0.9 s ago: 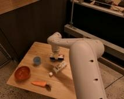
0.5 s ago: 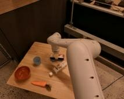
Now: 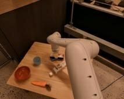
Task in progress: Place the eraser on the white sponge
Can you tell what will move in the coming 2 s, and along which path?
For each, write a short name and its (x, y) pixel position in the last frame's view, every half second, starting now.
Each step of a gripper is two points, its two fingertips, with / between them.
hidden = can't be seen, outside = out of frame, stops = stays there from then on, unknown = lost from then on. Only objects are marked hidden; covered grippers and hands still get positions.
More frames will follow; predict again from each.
robot's right gripper: (55, 59)/(56, 51) (54, 59)/(55, 50) (52, 57)/(53, 48) (48, 55)/(49, 45) (48, 55)/(49, 45)

